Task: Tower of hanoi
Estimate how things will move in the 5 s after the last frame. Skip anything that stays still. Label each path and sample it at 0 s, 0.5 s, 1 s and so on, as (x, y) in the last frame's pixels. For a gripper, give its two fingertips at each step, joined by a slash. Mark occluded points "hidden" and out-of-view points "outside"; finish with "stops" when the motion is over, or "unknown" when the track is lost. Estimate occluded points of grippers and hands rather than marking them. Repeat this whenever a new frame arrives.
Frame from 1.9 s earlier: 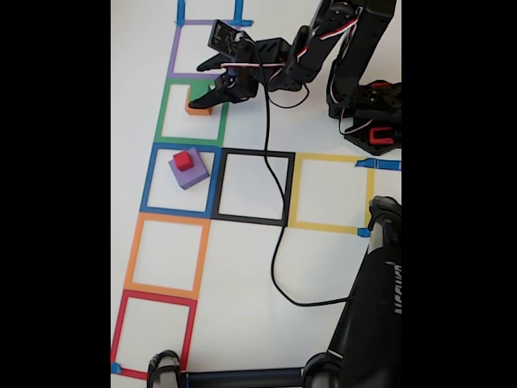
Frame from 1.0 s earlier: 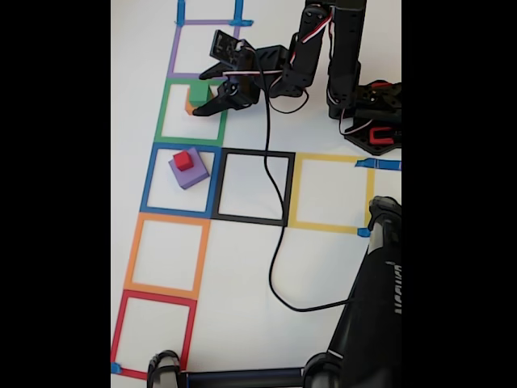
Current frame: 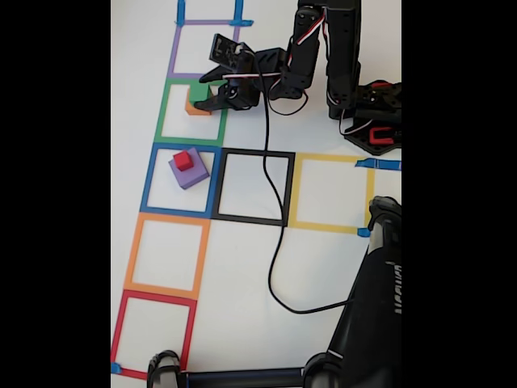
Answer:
green cube: (200, 93) (194, 90) (189, 87) hidden hidden hidden (202, 16) (203, 27) (208, 43) (213, 50) (216, 52)
black robot gripper: (200, 81)/(194, 105) (194, 78)/(189, 101) (189, 74)/(184, 98) outside outside outside (205, 8)/(196, 26) (207, 19)/(197, 37) (212, 34)/(202, 52) (217, 40)/(206, 59) (220, 42)/(208, 61)

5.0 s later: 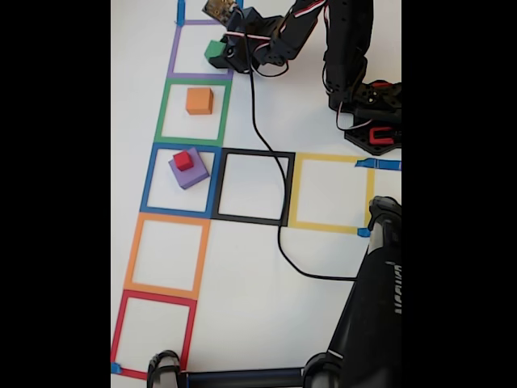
black robot gripper: (220, 42)/(208, 61) (219, 43)/(206, 66) (217, 37)/(204, 64) (214, 22)/(205, 43) (211, 7)/(207, 22) (210, 39)/(212, 58) (211, 83)/(217, 108) (191, 123)/(200, 160) (183, 122)/(192, 162) (181, 132)/(191, 172) (178, 142)/(189, 182)

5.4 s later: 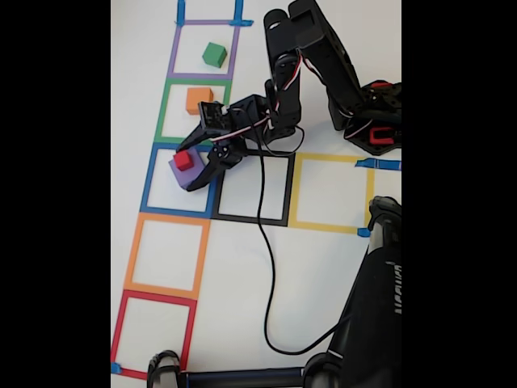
small red cube: (183, 161) (183, 161) (183, 158) (181, 156) (163, 142) (160, 71) hidden hidden (214, 6) (204, 19) (208, 29)
black robot gripper: (176, 150)/(187, 190) (175, 150)/(182, 182) (174, 150)/(178, 171) (173, 149)/(176, 167) (156, 135)/(160, 154) (155, 65)/(158, 88) outside outside (216, 1)/(208, 15) (206, 10)/(197, 28) (210, 21)/(200, 37)

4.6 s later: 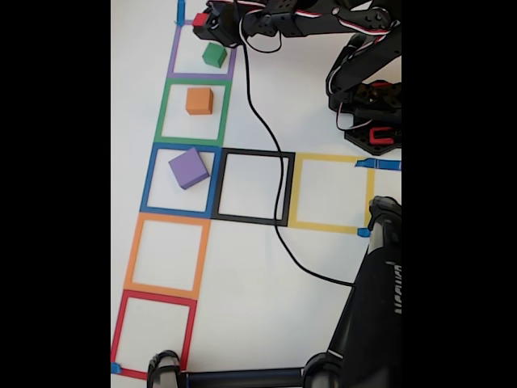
small red cube: (201, 22) (210, 31) (210, 35) (210, 39) (210, 43) (210, 46) stops
black robot gripper: (204, 13)/(194, 31) (212, 23)/(202, 39) (211, 27)/(202, 43) (211, 31)/(202, 47) (211, 35)/(202, 51) (210, 37)/(201, 53) (208, 34)/(196, 57) (205, 21)/(193, 44) (231, 7)/(224, 23) (241, 16)/(236, 36) (228, 38)/(221, 71)

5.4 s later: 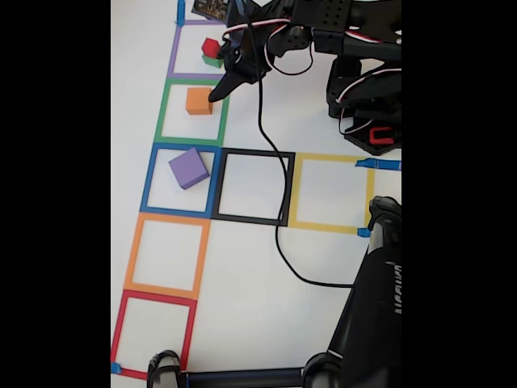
orange cube: (200, 101) (200, 101) (200, 101) (200, 101) (200, 101) (200, 100) (200, 100) (201, 104) (190, 98) (176, 68) (193, 48)
black robot gripper: (218, 56)/(209, 99) (210, 64)/(202, 108) (210, 72)/(202, 115) (209, 77)/(201, 119) (205, 81)/(198, 120) (201, 85)/(195, 118) (198, 88)/(192, 116) (199, 91)/(195, 119) (189, 85)/(186, 114) (176, 56)/(174, 87) (192, 35)/(195, 73)

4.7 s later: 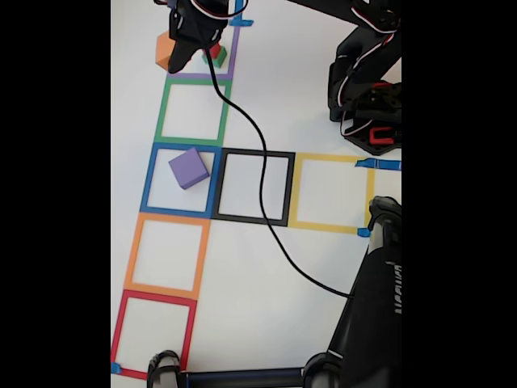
orange cube: (172, 52) (207, 45) (223, 88) (197, 140) (176, 155) (180, 156) stops
black robot gripper: (172, 40)/(170, 71) (206, 32)/(211, 74) (219, 71)/(231, 112) (194, 125)/(203, 159) (172, 141)/(179, 173) (176, 143)/(182, 175) (175, 144)/(181, 176) (174, 145)/(179, 176) stops

